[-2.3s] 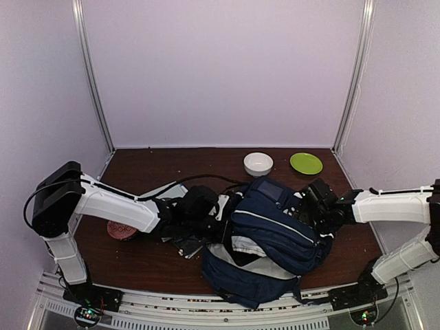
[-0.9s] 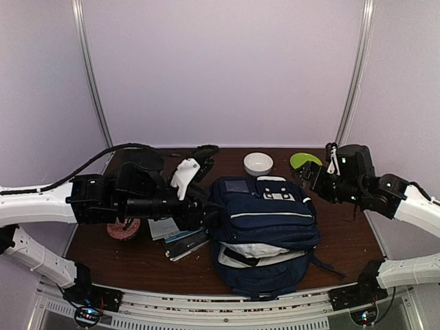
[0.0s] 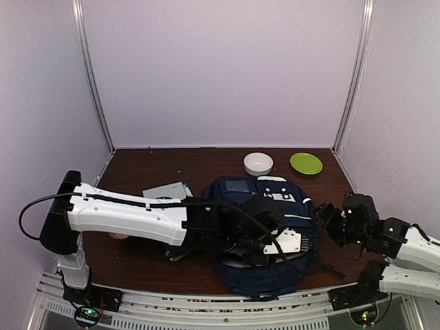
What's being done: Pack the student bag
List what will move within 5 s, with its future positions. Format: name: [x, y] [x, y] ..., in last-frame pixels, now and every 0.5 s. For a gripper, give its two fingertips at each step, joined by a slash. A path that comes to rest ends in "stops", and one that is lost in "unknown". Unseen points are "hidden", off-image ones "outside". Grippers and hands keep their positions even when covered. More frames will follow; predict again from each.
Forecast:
navy blue backpack: [264, 236] [263, 235] [259, 231] [257, 230] [258, 231] [255, 232] [242, 227] [223, 217] [214, 212] [211, 210] [208, 209]
black pencil case: [244, 249] [244, 248] [244, 245] [247, 243] [246, 243] [243, 244] [231, 239] [214, 230] [210, 226] stops
pale grey book with a large G: [170, 210] [170, 210] [170, 210] [170, 210] [170, 210] [168, 210] [156, 213] [135, 221] [128, 225] stops
blue book with dogs on the cover: [179, 216] [179, 216] [179, 216] [179, 216] [179, 216] [177, 216] [164, 218] [145, 224] [139, 225] stops
dark-covered book: [183, 236] [183, 236] [183, 236] [183, 236] [183, 236] [181, 236] [169, 238] [155, 242] [151, 243] stops
red patterned bowl: [123, 225] [123, 225] [123, 225] [123, 225] [123, 225] [123, 225] [115, 229] [98, 236] [91, 241] stops
white bowl: [258, 164] [258, 164] [258, 164] hidden hidden [257, 163] [251, 159] [245, 155] stops
robot's left gripper: [277, 225]/[275, 259] [273, 218]/[273, 218] [260, 188]/[261, 189] [265, 177]/[266, 178] [255, 184]/[256, 185] [239, 188]/[240, 189] [229, 195]/[230, 195] [217, 196]/[218, 197] [216, 194]/[217, 195] [212, 173]/[213, 174] [214, 169]/[214, 170]
robot's right gripper: [310, 212]/[327, 228] [307, 213]/[321, 230] [317, 198]/[326, 211] [285, 226]/[300, 231] [304, 204]/[317, 216] [307, 196]/[323, 212] [268, 187]/[280, 199] [236, 176]/[249, 186] [231, 172]/[249, 182] [263, 154]/[276, 164] [228, 198]/[242, 205]

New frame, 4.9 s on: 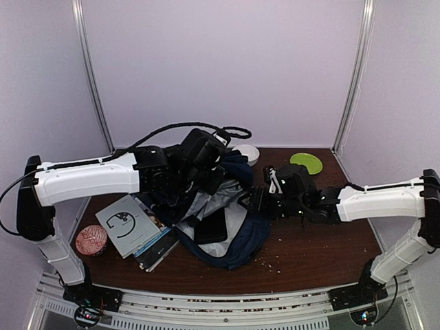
navy blue backpack: [208, 209] [208, 208] [208, 206] [208, 205] [208, 205] [208, 205] [210, 199] [208, 197] [199, 201] [193, 200] [193, 200]
black pencil case: [210, 223] [210, 223] [209, 222] [209, 221] [209, 221] [209, 221] [211, 216] [213, 215] [207, 217] stops
pale grey book with a large G: [128, 225] [128, 225] [128, 225] [128, 225] [128, 225] [128, 225] [128, 225] [127, 226] [123, 228] [118, 230] [116, 232]
blue book with dogs on the cover: [139, 225] [139, 225] [139, 225] [139, 225] [139, 225] [139, 225] [139, 225] [138, 226] [134, 227] [129, 228] [127, 230]
red patterned bowl: [91, 241] [91, 241] [91, 241] [91, 241] [91, 241] [91, 241] [91, 241] [91, 241] [88, 244] [85, 246] [84, 248]
robot's left gripper: [213, 168]/[214, 169] [212, 168]/[213, 168] [206, 162]/[207, 162] [204, 156]/[205, 157] [209, 166]/[210, 166] [207, 166]/[208, 167] [199, 143]/[200, 143] [198, 149]/[199, 150] [204, 152]/[205, 152] [203, 158]/[204, 158] [197, 151]/[198, 151]
robot's right gripper: [239, 200]/[251, 205] [210, 186]/[224, 198] [215, 188]/[215, 188] [211, 180]/[228, 192] [207, 188]/[223, 205] [214, 195]/[214, 195] [217, 171]/[218, 171] [208, 186]/[208, 186] [195, 185]/[196, 185] [170, 181]/[182, 190] [187, 178]/[204, 187]

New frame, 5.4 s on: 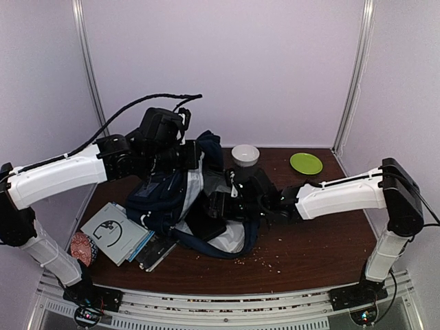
navy blue backpack: [192, 200] [192, 201] [191, 201] [191, 200] [192, 197] [191, 190] [191, 193] [191, 196] [192, 202] stops
black pencil case: [204, 217] [205, 218] [206, 216] [225, 207] [274, 187] [299, 204] [285, 202] [289, 213] [291, 219] stops
robot's left gripper: [198, 152]/[199, 152] [200, 154]/[201, 154] [201, 158]/[202, 158] [195, 154]/[196, 154] [189, 147]/[190, 147] [177, 137]/[178, 137] [182, 142]/[183, 142] [192, 151]/[193, 151] [190, 155]/[214, 154] [133, 204]/[157, 197] [115, 248]/[134, 231]
robot's right gripper: [202, 206]/[221, 210] [211, 224]/[227, 226] [218, 220]/[219, 220] [241, 196]/[242, 196] [304, 163]/[305, 163] [310, 193]/[311, 193] [301, 208]/[301, 208] [297, 199]/[311, 205] [283, 204]/[299, 209] [267, 204]/[282, 207] [238, 209]/[254, 209]

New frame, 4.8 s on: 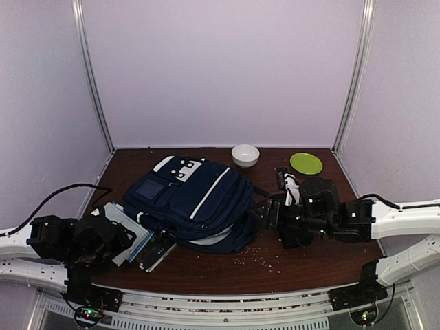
navy blue backpack: [190, 204] [190, 204] [190, 204] [191, 204] [186, 192] [181, 184] stops
robot's left gripper: [119, 247]/[138, 232] [101, 225]/[117, 207] [118, 198]/[138, 184] [135, 204]/[150, 193] [140, 191]/[144, 188] [137, 172]/[143, 167] [106, 169]/[123, 156] [94, 208]/[112, 193] [94, 225]/[111, 208] [93, 240]/[106, 223] [96, 249]/[108, 230]
robot's right gripper: [248, 210]/[264, 210] [193, 225]/[210, 222] [203, 228]/[222, 228] [227, 210]/[248, 217] [201, 192]/[217, 199] [192, 169]/[211, 176] [208, 148]/[232, 156] [143, 221]/[161, 218] [131, 219]/[149, 216] [132, 223]/[148, 221] [132, 221]/[148, 220]

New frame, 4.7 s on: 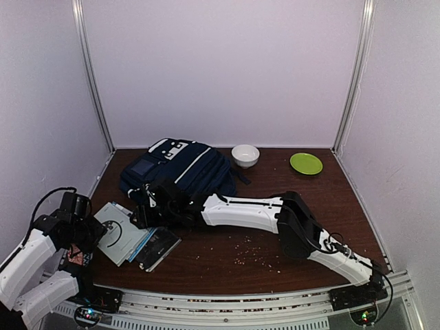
pale grey book with a large G: [114, 233] [113, 233] [113, 233] [114, 231] [115, 230] [126, 211] [193, 185] [271, 177] [288, 190] [286, 191] [272, 192]
robot's left gripper: [95, 245]/[107, 227] [97, 249]/[109, 230] [101, 249]/[113, 232] [103, 246]/[114, 230] [103, 244]/[114, 228] [93, 204]/[106, 184] [99, 175]/[120, 163] [165, 153]/[189, 163] [215, 164]/[232, 181] [212, 169]/[225, 188] [205, 162]/[205, 162]
robot's right gripper: [132, 220]/[148, 219] [132, 222]/[148, 220] [135, 228]/[148, 227] [132, 229]/[142, 230] [134, 229]/[136, 229] [141, 219]/[144, 220] [200, 186]/[203, 187] [288, 181]/[291, 183] [307, 192]/[311, 194] [308, 193]/[311, 194] [298, 193]/[301, 195]

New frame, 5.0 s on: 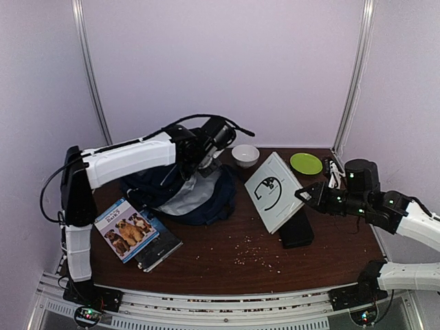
navy blue backpack: [179, 184] [177, 185] [177, 185] [176, 186] [173, 186] [170, 185] [167, 184] [166, 182] [168, 179] stops
pale grey book with a large G: [274, 192] [254, 194] [239, 197] [224, 203] [204, 201] [183, 190] [164, 180] [159, 176] [159, 172] [155, 172] [161, 175]
robot's left gripper: [203, 158]/[203, 158] [184, 140]/[184, 140] [187, 137]/[187, 137] [196, 139]/[196, 139] [196, 139]/[196, 139] [190, 140]/[190, 140] [189, 142]/[189, 142] [184, 138]/[184, 138] [184, 133]/[184, 133] [188, 137]/[188, 137] [181, 132]/[181, 132]
robot's right gripper: [296, 193]/[299, 195] [267, 197]/[269, 199] [270, 188]/[272, 191] [249, 202]/[252, 204] [214, 193]/[216, 196] [195, 181]/[197, 184] [184, 172]/[186, 175] [185, 174]/[187, 177] [180, 162]/[181, 165] [173, 162]/[174, 165] [188, 162]/[190, 165]

